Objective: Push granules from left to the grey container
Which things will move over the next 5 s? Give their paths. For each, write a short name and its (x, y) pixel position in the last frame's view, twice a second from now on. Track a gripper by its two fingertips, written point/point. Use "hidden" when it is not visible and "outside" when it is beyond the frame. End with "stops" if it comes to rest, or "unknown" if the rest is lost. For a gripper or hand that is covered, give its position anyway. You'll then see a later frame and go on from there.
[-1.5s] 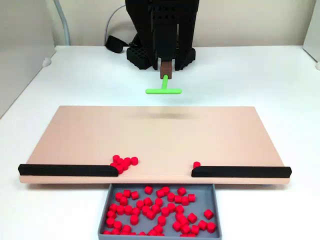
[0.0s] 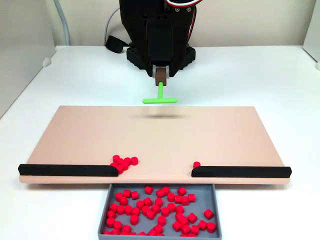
green T-shaped pusher with brown handle: (161, 86) (158, 86) (155, 86) (170, 82) (187, 98) (203, 115) (222, 124) (237, 132) (239, 141) (235, 147) (232, 150)
black robot gripper: (151, 76)/(170, 76) (149, 76)/(169, 76) (146, 76)/(166, 76) (163, 71)/(182, 72) (187, 85)/(204, 90) (211, 99)/(226, 109) (236, 107)/(249, 120) (255, 117)/(266, 131) (258, 126)/(268, 142) (255, 132)/(264, 147) (251, 135)/(261, 151)

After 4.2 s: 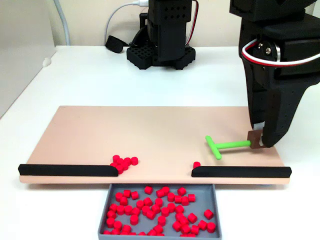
green T-shaped pusher with brown handle: (238, 145) (234, 148) (231, 151) (229, 155) (221, 156) (213, 157) (199, 160) (189, 166) (186, 138) (176, 77) (168, 56)
red granule: (197, 166) (197, 166) (197, 166) (197, 166) (191, 166) (183, 167) (170, 169) (161, 180) (158, 193) stops
black robot gripper: (257, 130)/(266, 145) (253, 133)/(263, 149) (250, 137)/(260, 153) (249, 141)/(258, 158) (242, 142)/(250, 159) (233, 143)/(242, 160) (220, 144)/(228, 162) (206, 147)/(219, 163) (194, 118)/(213, 128) (175, 63)/(195, 67) (160, 47)/(178, 48)

